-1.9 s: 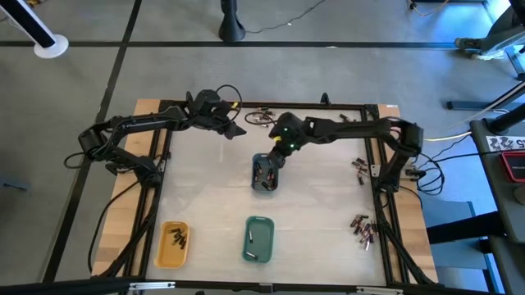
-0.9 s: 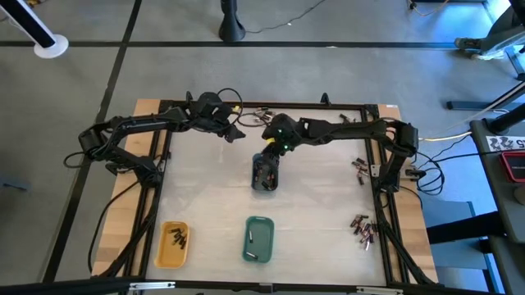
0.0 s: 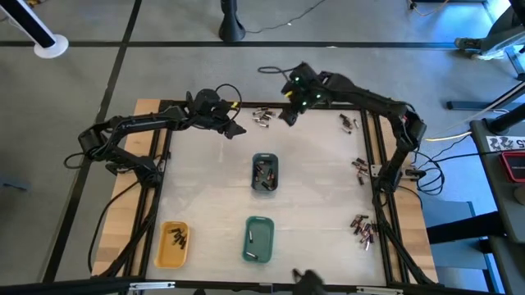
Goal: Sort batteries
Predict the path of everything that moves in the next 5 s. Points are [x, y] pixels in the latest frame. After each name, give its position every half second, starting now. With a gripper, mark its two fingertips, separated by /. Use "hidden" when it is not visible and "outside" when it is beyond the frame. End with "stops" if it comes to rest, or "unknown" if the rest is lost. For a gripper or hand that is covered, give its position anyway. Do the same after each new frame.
black and copper battery: [344, 117] [344, 117] [344, 117] [344, 117] [344, 117] [342, 120] hidden hidden hidden hidden [264, 170]
black and copper battery: [347, 124] [347, 124] [347, 124] [347, 124] [346, 125] [344, 131] [344, 141] [345, 150] [346, 157] stops
black and copper battery: [347, 130] [347, 130] [347, 130] [347, 130] [347, 130] [346, 136] [347, 145] [348, 155] [349, 162] stops
robot's left gripper: [243, 129]/[246, 131] [242, 129]/[244, 133] [241, 126]/[243, 129] [240, 123]/[244, 125] [240, 120]/[244, 121] [239, 119]/[243, 120] [240, 119]/[243, 120] [240, 119]/[243, 121] [240, 121]/[244, 123] [241, 129]/[243, 132] [240, 133]/[241, 136]
robot's right gripper: [280, 117]/[284, 112] [318, 110]/[327, 107] [337, 111]/[346, 109] [339, 117]/[347, 114] [338, 122]/[344, 118] [340, 122]/[341, 121] [338, 113]/[339, 112] [301, 120]/[302, 119] [271, 149]/[271, 147] [264, 161]/[265, 159] [264, 163]/[265, 162]

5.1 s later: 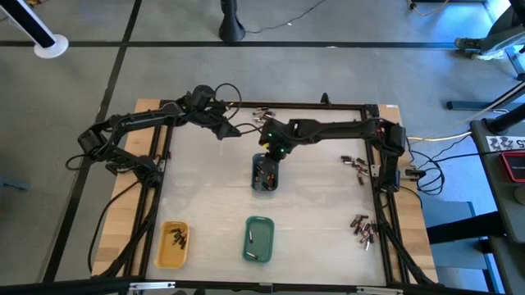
robot's left gripper: [239, 132]/[241, 135] [239, 132]/[241, 135] [233, 129]/[237, 131] [240, 120]/[244, 122] [242, 119]/[247, 122] [241, 123]/[246, 126] [243, 125]/[247, 128] [260, 120]/[262, 125] [257, 117]/[256, 124] [248, 108]/[248, 115] [248, 111]/[249, 117]
robot's right gripper: [264, 163]/[265, 161] [265, 160]/[267, 156] [265, 147]/[267, 143] [274, 118]/[276, 114] [271, 111]/[274, 107] [274, 114]/[277, 110] [277, 122]/[280, 117] [299, 104]/[303, 101] [301, 109]/[304, 105] [301, 114]/[304, 110] [300, 114]/[304, 110]

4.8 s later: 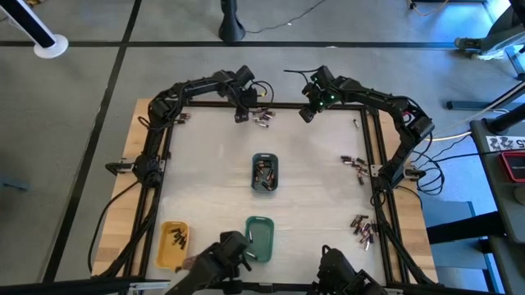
robot's left gripper: [247, 109]/[248, 115] [253, 115]/[253, 122] [255, 119]/[255, 126] [255, 118]/[255, 125] [251, 123]/[252, 126] [250, 124]/[250, 124] [251, 131]/[251, 132] [248, 175]/[248, 175] [245, 205]/[245, 206] [256, 223]/[256, 223] [257, 219]/[256, 226]
robot's right gripper: [300, 114]/[304, 110] [300, 114]/[304, 110] [301, 116]/[304, 112] [300, 115]/[304, 112] [300, 116]/[303, 113] [300, 118]/[303, 114] [300, 119]/[303, 116] [297, 124]/[299, 121] [301, 133]/[303, 130] stops

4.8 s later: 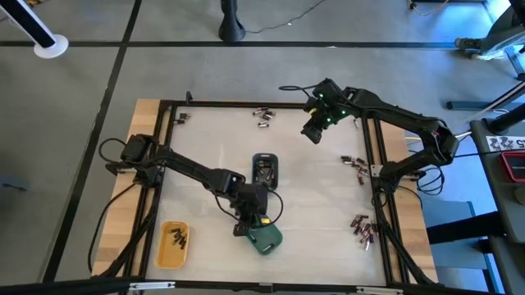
green tray: [261, 231] [261, 231] [261, 231] [261, 231] [247, 233] [237, 212] [236, 188] [235, 165] [234, 172] stops
silver battery: hidden [251, 234] [251, 234] [251, 234] [242, 234] [236, 215] [238, 196] [240, 177] [235, 188] [231, 183] [231, 185]
robot's left gripper: [256, 223]/[256, 227] [254, 208]/[255, 215] [248, 208]/[251, 214] [250, 210]/[252, 216] [247, 210]/[247, 210] [238, 192]/[238, 192] [235, 158]/[235, 158] [238, 150]/[238, 150] [240, 157]/[240, 157] stops
robot's right gripper: [301, 133]/[303, 129] [301, 132]/[304, 127] [301, 132]/[304, 127] [305, 136]/[307, 130] [305, 135]/[307, 130] [304, 134]/[306, 129] [306, 132]/[309, 126] [306, 115]/[309, 110] [304, 111]/[307, 107] stops

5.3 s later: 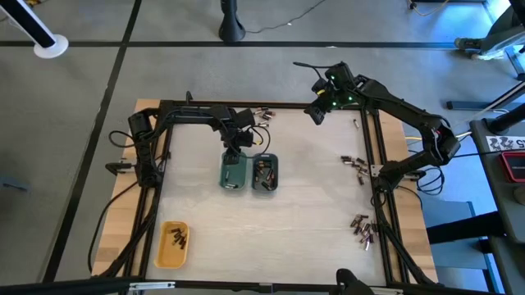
yellow tray: [172, 244] [172, 244] [172, 244] [172, 244] [172, 244] [173, 244] [179, 238] [190, 219] [196, 190] [201, 167] [203, 170]
robot's left gripper: [238, 155]/[238, 157] [236, 153]/[236, 160] [217, 158]/[217, 166] [195, 192]/[195, 202] [184, 213]/[182, 224] [186, 216]/[185, 224] [190, 222]/[190, 223] [200, 197]/[200, 197] [205, 158]/[205, 158] [213, 155]/[213, 155] [213, 156]/[213, 156]

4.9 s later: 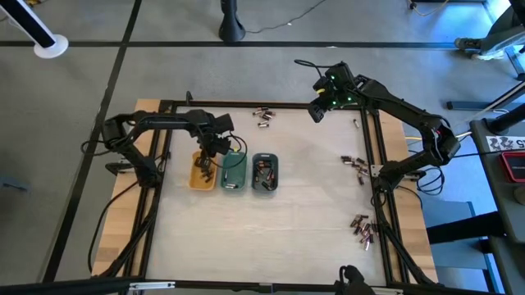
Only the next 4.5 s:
robot's left gripper: [213, 156]/[213, 156] [214, 154]/[213, 157] [211, 151]/[209, 158] [202, 144]/[206, 150] [212, 119]/[218, 122] [210, 111]/[216, 114] [215, 96]/[220, 100] [214, 95]/[219, 97] stops
robot's right gripper: [307, 108]/[310, 104] [307, 109]/[311, 105] [307, 110]/[311, 105] [303, 104]/[306, 100] [286, 117]/[288, 112] [318, 132]/[321, 127] [336, 131]/[342, 128] [348, 121]/[354, 119] [344, 116]/[350, 114] [280, 117]/[283, 113]

